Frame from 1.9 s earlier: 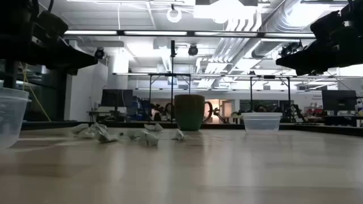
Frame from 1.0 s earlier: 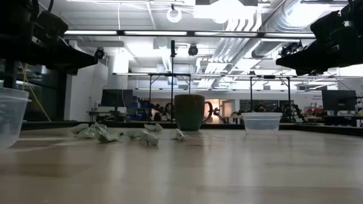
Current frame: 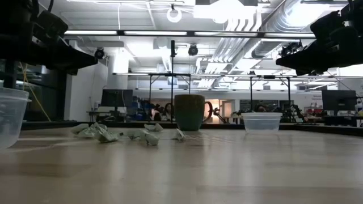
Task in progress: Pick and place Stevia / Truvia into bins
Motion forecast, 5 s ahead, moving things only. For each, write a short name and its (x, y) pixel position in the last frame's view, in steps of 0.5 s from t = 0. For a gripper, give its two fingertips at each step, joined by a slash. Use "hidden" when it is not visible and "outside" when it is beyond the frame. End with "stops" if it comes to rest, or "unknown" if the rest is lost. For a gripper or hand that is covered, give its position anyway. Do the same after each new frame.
robot's right gripper: (277, 62)/(276, 62) (277, 62)/(276, 62) (277, 62)/(276, 62) (277, 62)/(276, 62) (277, 62)/(276, 62) (274, 47)/(274, 47) (264, 51)/(261, 55) (238, 62)/(225, 65) (198, 89)/(188, 88) (187, 114)/(175, 109) (179, 137)/(166, 126)

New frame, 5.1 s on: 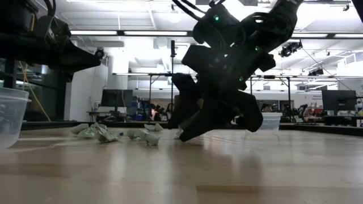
crumpled sweetener packet: (179, 135) (181, 135) hidden hidden hidden hidden (250, 113) (255, 120) (257, 126) (258, 129) (258, 129)
robot's right gripper: (180, 138)/(168, 128) (186, 143)/(177, 136) (189, 145)/(183, 141) (186, 143)/(186, 143) (191, 112)/(191, 112) (232, 110)/(232, 110) (251, 108)/(251, 108) (250, 110)/(250, 109) (170, 75)/(170, 78) (151, 103)/(155, 101) (148, 114)/(153, 113)

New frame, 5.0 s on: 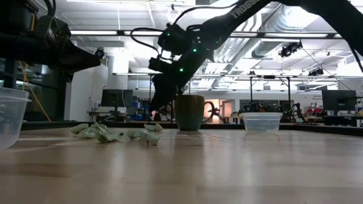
crumpled sweetener packet: (154, 128) (154, 128) (154, 128) (154, 128) (154, 128) (154, 128) (154, 127) (163, 120) (210, 94) (247, 97) (261, 118)
robot's right gripper: (149, 114)/(153, 112) (139, 109)/(142, 105) (138, 108)/(142, 104) (142, 120)/(146, 116) (151, 128)/(154, 124) (156, 128)/(159, 126) (158, 128)/(158, 128) (161, 114)/(161, 114) (219, 85)/(219, 85) (255, 99)/(255, 99) (257, 107)/(258, 106)

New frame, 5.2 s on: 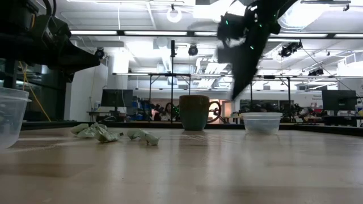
crumpled sweetener packet: (136, 135) (136, 135) (136, 135) (136, 135) (138, 134) (146, 124) (184, 104) (253, 94) (258, 122) (259, 126) (259, 126)
robot's right gripper: (231, 100)/(231, 101) (198, 81)/(197, 84) (180, 67)/(177, 69) (144, 113)/(141, 111) (142, 134)/(140, 131) (143, 133)/(143, 133) (200, 106)/(200, 106) (257, 94)/(257, 94) (257, 108)/(257, 107) (188, 58)/(184, 63) (157, 112)/(150, 112)

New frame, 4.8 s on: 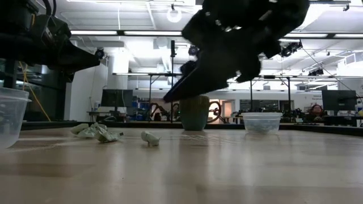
crumpled sweetener packet: (150, 138) (150, 138) (145, 135) (139, 132) (131, 133) (123, 134) (121, 134) (130, 136) (161, 127) (205, 112) (242, 103)
robot's right gripper: (170, 96)/(164, 98) (155, 129)/(145, 126) (154, 140)/(146, 135) (146, 133)/(143, 131) (144, 131)/(144, 131) (125, 101)/(124, 101) (121, 117)/(120, 116) (119, 132)/(118, 130) (125, 137)/(125, 137) (202, 114)/(202, 114) (239, 101)/(239, 101)

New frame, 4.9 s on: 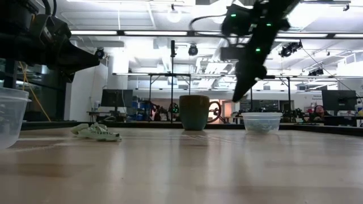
crumpled sweetener packet: (240, 99) (251, 119) (256, 126) stops
crumpled sweetener packet: (100, 129) (100, 129) (100, 129) (100, 129) (100, 129) (100, 129) (100, 129) (100, 129) (100, 129) (104, 127) (110, 110)
robot's left gripper: (98, 64)/(97, 59) (99, 64)/(97, 59) (99, 64)/(97, 59) (99, 64)/(97, 59) (99, 63)/(97, 60) (106, 54)/(102, 43) (111, 101)/(105, 106) (105, 112)/(102, 115) (101, 123)/(98, 127) (102, 125)/(100, 127) (114, 111)/(113, 111)
robot's right gripper: (232, 102)/(232, 102) (245, 106)/(245, 106) (242, 74)/(241, 77) (272, 57)/(270, 59) (278, 53)/(277, 54) (278, 63)/(277, 64) (277, 64)/(276, 65) (278, 67)/(277, 68) stops

